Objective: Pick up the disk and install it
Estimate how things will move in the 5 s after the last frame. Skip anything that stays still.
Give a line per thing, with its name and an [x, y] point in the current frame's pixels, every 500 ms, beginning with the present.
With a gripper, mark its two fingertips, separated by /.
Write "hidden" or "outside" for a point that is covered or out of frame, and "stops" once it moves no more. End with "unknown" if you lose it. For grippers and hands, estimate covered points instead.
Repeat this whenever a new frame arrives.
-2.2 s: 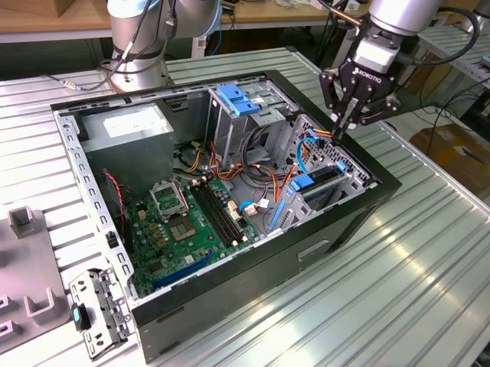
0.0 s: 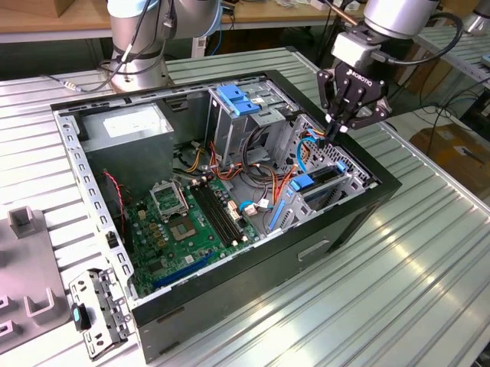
multicolored SATA power cable: [317, 138] [317, 140] [316, 141] [316, 142] [316, 143] [315, 146] [315, 148] [315, 150] [315, 152] stops
gripper: [331, 134]/[334, 137] [331, 135]/[334, 137] [334, 137]/[337, 140] [335, 140]/[338, 142] [332, 141]/[335, 144] [330, 142]/[333, 145] [334, 152]/[337, 155] [333, 156]/[336, 158] [331, 157]/[334, 160] stops

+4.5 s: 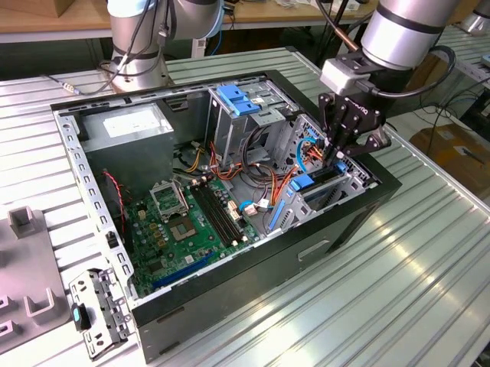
gripper: [330, 158]/[333, 161] [330, 159]/[333, 162] [328, 159]/[334, 165] [329, 157]/[335, 163] [332, 159]/[333, 160] [332, 159]/[332, 160] [332, 159]/[332, 160] [332, 159]/[332, 160] [329, 160]/[330, 161] [326, 162]/[326, 162] [323, 163]/[323, 164]

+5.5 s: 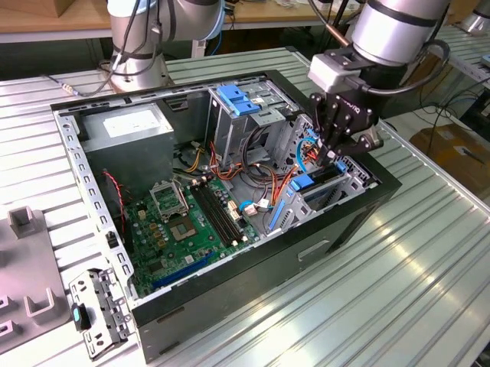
gripper: [324, 161]/[324, 161] [330, 150]/[330, 150] [334, 144]/[334, 144] [334, 144]/[334, 144] [335, 145]/[335, 145] [333, 143]/[334, 143] [324, 136]/[324, 136] [324, 136]/[324, 136] [323, 135]/[325, 137] [320, 136]/[324, 139] [317, 136]/[326, 142]

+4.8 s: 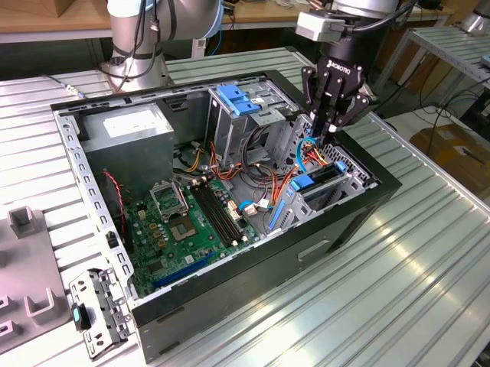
gripper: [318, 135]/[326, 141] [317, 138]/[326, 144] [320, 142]/[323, 144] [319, 143]/[322, 145] [315, 145]/[318, 147] [314, 146]/[317, 148] [314, 148]/[317, 150] [315, 150]/[318, 152] [316, 151]/[319, 153] [320, 154]/[323, 157] [324, 158]/[327, 161]

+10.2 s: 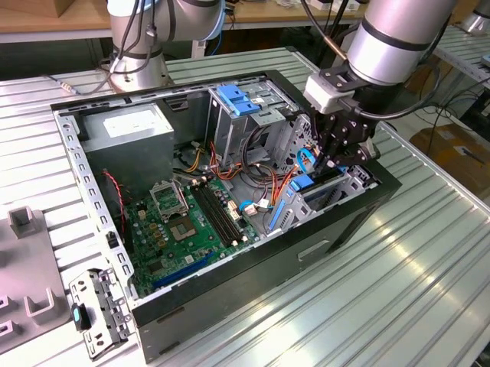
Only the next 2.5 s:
gripper: [321, 167]/[324, 170] [321, 167]/[324, 170] [323, 159]/[329, 165] [325, 156]/[330, 162] stops

